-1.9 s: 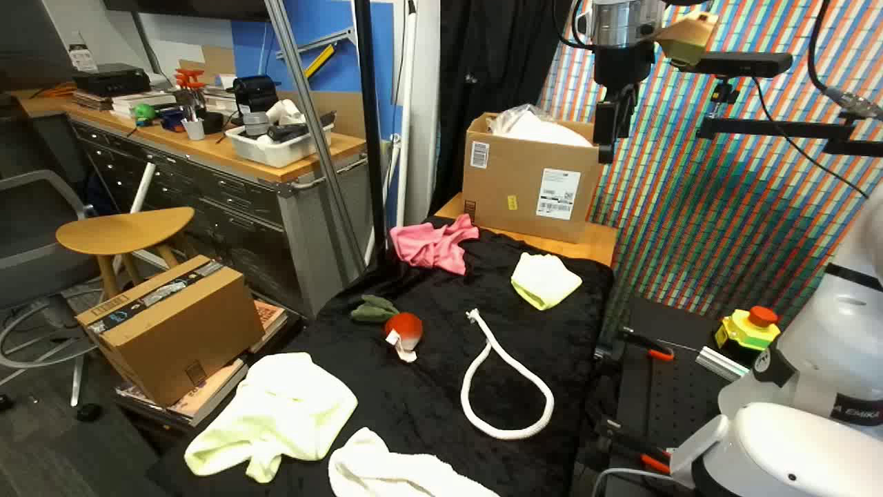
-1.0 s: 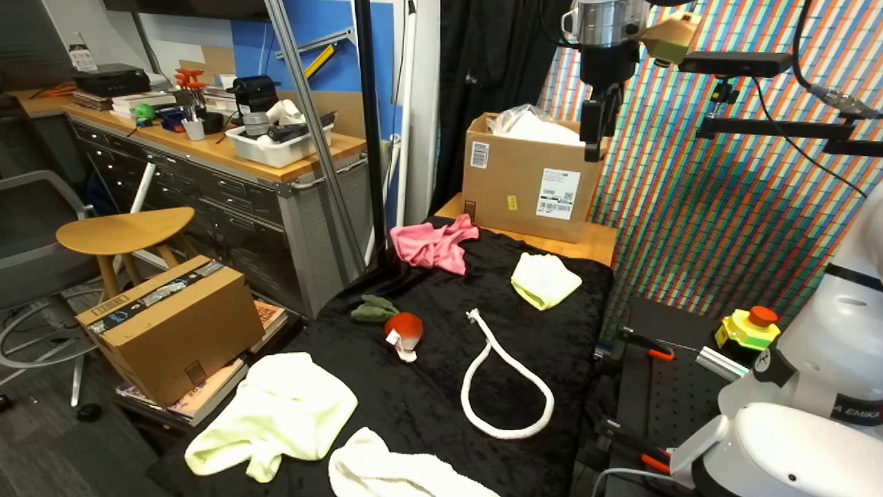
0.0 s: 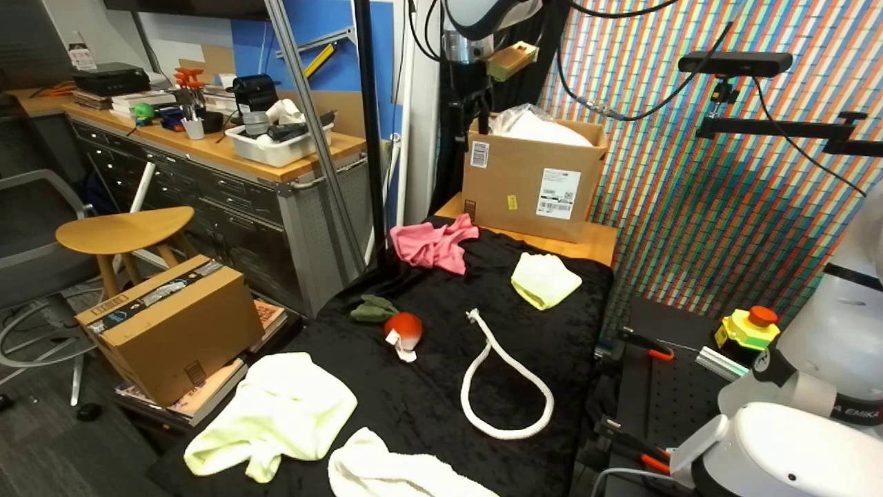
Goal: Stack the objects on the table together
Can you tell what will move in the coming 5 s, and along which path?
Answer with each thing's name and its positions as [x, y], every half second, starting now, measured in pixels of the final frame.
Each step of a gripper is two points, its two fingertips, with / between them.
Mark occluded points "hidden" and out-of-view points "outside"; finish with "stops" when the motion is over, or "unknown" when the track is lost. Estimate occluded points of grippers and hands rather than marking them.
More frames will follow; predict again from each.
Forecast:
gripper: [484, 134]/[465, 151] [470, 161]/[452, 176] [475, 176]/[457, 191] [468, 195]/[449, 207] [459, 198]/[438, 210] [447, 198]/[426, 210] [448, 208]/[427, 220] [459, 217]/[438, 229] [462, 227]/[440, 238] [470, 241]/[446, 251] [457, 241]/[434, 251]

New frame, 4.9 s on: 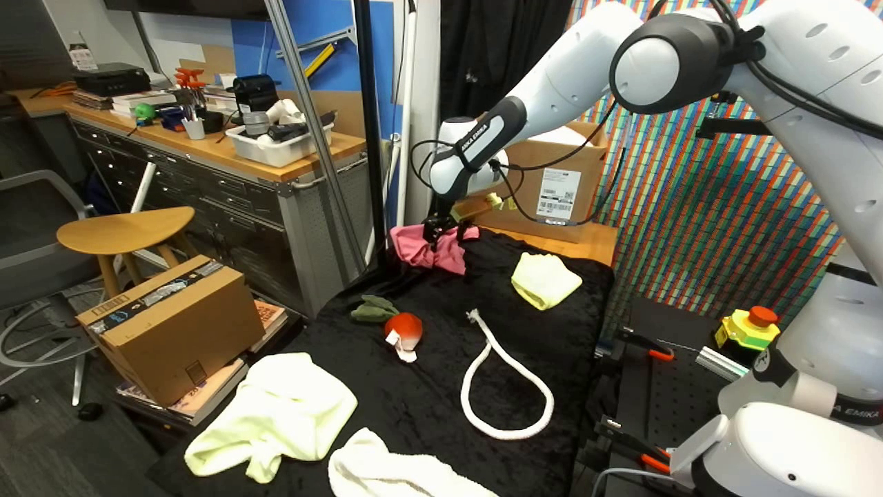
pink cloth: [433, 244] [432, 245] [431, 244] [431, 242] [430, 242] [429, 242] [429, 242] [429, 240] [433, 233] [450, 219] [468, 195]
gripper: [459, 241]/[435, 251] [455, 250]/[431, 261] [460, 251]/[435, 261] [458, 240]/[433, 248] [449, 239]/[424, 248] [449, 247]/[426, 256] [441, 251]/[431, 255] [437, 249]/[434, 250] [439, 237]/[437, 238] [458, 207]/[456, 208] [478, 176]/[477, 177]

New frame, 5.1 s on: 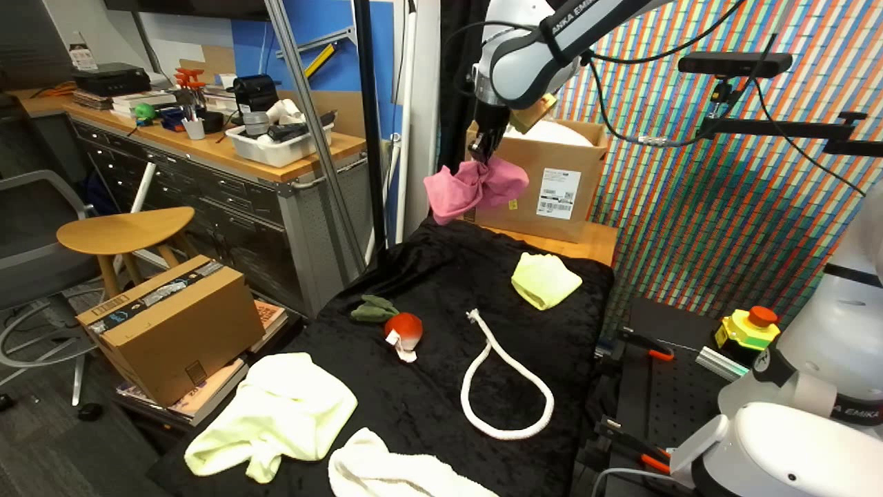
pink cloth: [473, 188] [493, 185] [495, 224] [504, 268] [494, 341] [493, 351] stops
gripper: [483, 168]/[482, 169] [504, 158]/[504, 159] [505, 184]/[506, 186] [513, 225]/[514, 226] [509, 228]/[518, 241] [486, 208]/[505, 240] [449, 215]/[472, 253] [394, 240]/[417, 285] [365, 279]/[377, 329] [345, 314]/[339, 365] [335, 330]/[328, 381]

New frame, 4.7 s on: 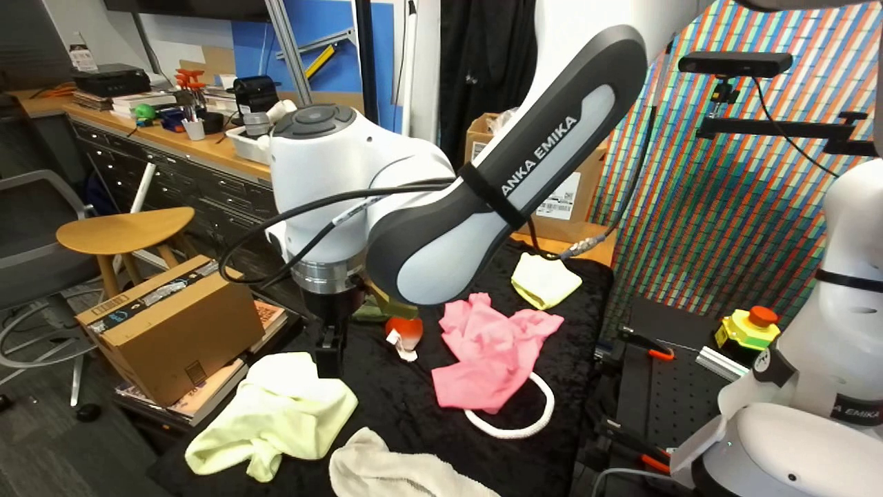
gripper: [343, 322]/[335, 372] [320, 338]/[315, 390] [304, 356]/[299, 412] [304, 377]/[299, 433] [293, 383]/[281, 441] [295, 390]/[281, 446] [295, 395]/[280, 451] [308, 400]/[293, 454] [312, 404]/[299, 452] [311, 414]/[306, 431] [305, 396]/[304, 399]

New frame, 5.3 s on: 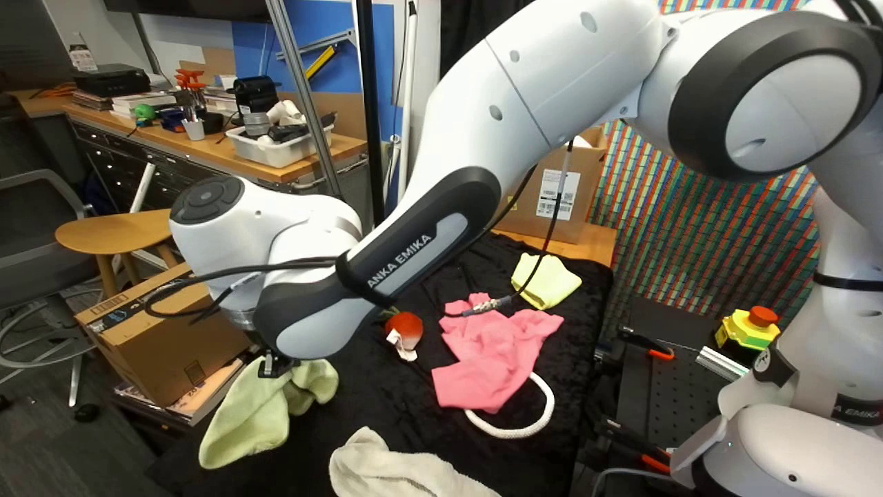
large pale green cloth: [263, 405] [310, 341] [363, 253] [408, 237] [450, 247] [464, 279] [477, 293] [497, 281] [499, 291] [492, 311] [486, 328]
gripper: [294, 357]/[294, 359] [320, 266]/[319, 269] [366, 184]/[366, 186] [410, 134]/[410, 137] [460, 153]/[461, 156] [479, 204]/[480, 206] [508, 222]/[509, 223] [530, 200]/[531, 201] [528, 216]/[529, 217] [510, 249]/[512, 251] [499, 246]/[514, 260]

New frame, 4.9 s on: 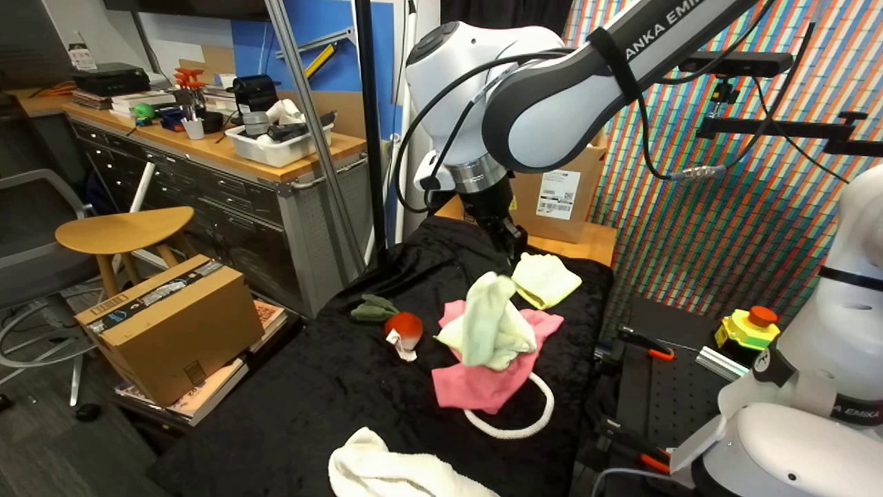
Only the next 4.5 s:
large pale green cloth: [487, 326] [478, 343] stops
gripper: [501, 248]/[514, 260] [478, 228]/[501, 256] [432, 234]/[436, 268] [404, 262]/[394, 297] [402, 289]/[387, 325] [405, 305]/[388, 339] [405, 306]/[387, 339] [409, 307]/[392, 338] [408, 316]/[400, 329] [404, 315]/[402, 319]

